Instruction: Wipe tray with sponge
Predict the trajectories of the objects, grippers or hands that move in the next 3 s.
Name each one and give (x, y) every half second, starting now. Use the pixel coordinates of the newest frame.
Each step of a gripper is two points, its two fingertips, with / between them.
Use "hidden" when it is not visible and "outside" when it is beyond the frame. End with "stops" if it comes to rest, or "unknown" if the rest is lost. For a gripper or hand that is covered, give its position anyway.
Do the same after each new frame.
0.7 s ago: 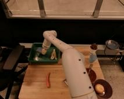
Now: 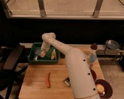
gray sponge: (39, 53) (42, 51) (36, 51) (38, 53) (41, 52) (41, 52) (40, 53)
robot's right gripper: (42, 56)/(42, 55) (45, 53)/(45, 53) (39, 52)/(39, 52) (39, 55)/(39, 54) (44, 55)/(45, 55) (43, 52)/(43, 52) (42, 55)/(42, 54)

